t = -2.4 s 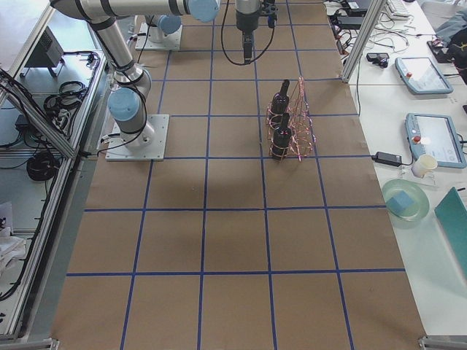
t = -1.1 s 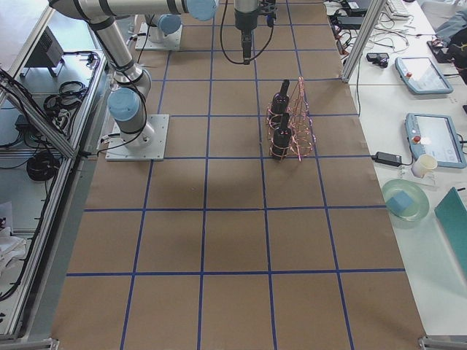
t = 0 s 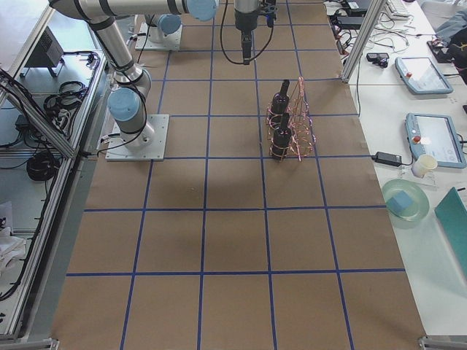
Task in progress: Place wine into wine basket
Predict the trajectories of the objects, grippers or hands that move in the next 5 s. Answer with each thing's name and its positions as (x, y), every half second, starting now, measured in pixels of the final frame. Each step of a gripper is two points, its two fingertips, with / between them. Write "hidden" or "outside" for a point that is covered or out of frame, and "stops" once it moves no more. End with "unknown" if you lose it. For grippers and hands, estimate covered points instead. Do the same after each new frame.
robot's left gripper: outside outside outside (259, 0)/(260, 3) (244, 10)/(245, 13) (243, 12)/(244, 16) (241, 15)/(242, 18) (241, 14)/(242, 18) outside/(245, 7) outside outside
robot's right gripper: (246, 50)/(247, 65) (246, 50)/(246, 65) (245, 52)/(245, 66) (244, 52)/(244, 67) (244, 52)/(244, 67) (245, 53)/(245, 67) (249, 47)/(249, 62) (259, 35)/(260, 50) (257, 21)/(257, 34) (251, 20)/(250, 32) (251, 11)/(250, 23)

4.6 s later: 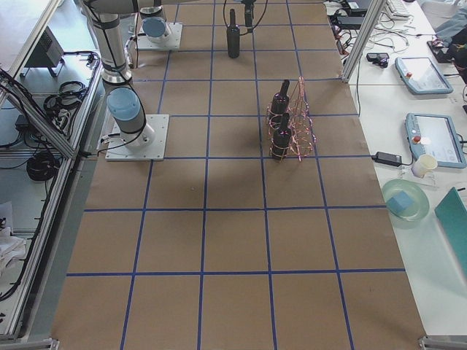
dark wine bottle: (233, 37) (233, 37) (233, 37) (233, 37) (233, 37) (233, 37) (240, 44) (246, 51) (253, 62) (259, 78) (264, 94)
robot's right gripper: (251, 20)/(250, 33) (250, 7)/(249, 19) (242, 6)/(241, 17) (238, 11)/(238, 22) (237, 14)/(237, 24) (235, 19)/(235, 23) (236, 17)/(236, 21) (246, 23)/(247, 27) (257, 42)/(258, 46) (264, 58)/(266, 62) (268, 70)/(271, 75)

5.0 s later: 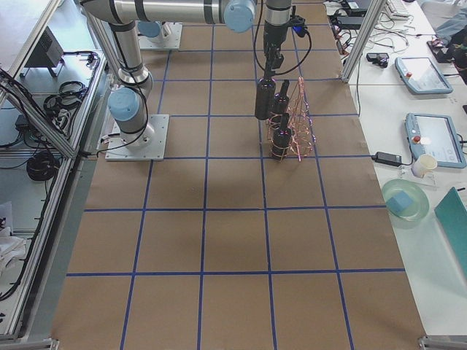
dark wine bottle: (265, 96) (271, 100) (277, 104) (283, 108) (283, 112) (282, 117) (282, 121) (280, 123) stops
robot's right gripper: (269, 71)/(271, 75) (281, 72)/(284, 77) (289, 77)/(292, 82) (289, 83)/(292, 89) (290, 87)/(293, 93) (292, 99)/(295, 104) (292, 99)/(295, 106) (290, 90)/(297, 105) (280, 72)/(286, 88) (263, 57)/(266, 73) (256, 55)/(257, 69)

